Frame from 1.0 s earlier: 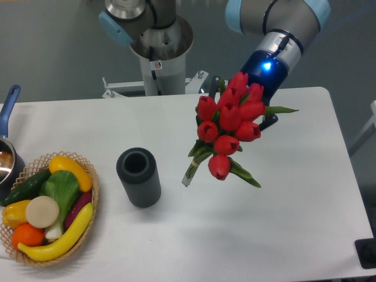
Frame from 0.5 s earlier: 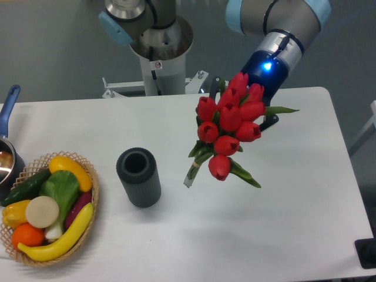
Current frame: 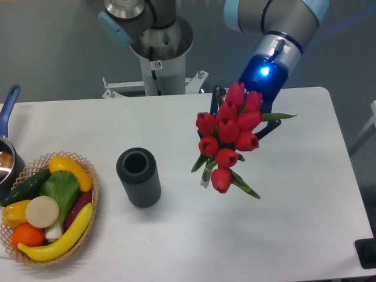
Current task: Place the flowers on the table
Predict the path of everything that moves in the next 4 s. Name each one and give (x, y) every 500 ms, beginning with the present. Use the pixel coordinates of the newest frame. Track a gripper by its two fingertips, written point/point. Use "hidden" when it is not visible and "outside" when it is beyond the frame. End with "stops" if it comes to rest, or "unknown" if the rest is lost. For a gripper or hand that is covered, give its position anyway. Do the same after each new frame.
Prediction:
red tulip bouquet: (227, 139) (215, 157) (217, 170) (220, 183) (220, 188) (218, 187) stops
gripper: (231, 154)/(212, 143) (226, 167)/(209, 158) (223, 176)/(211, 170) (235, 183)/(226, 176) (236, 189)/(229, 181) (232, 195)/(224, 185) (237, 198)/(220, 173) (253, 184)/(234, 156) (269, 150)/(254, 120)

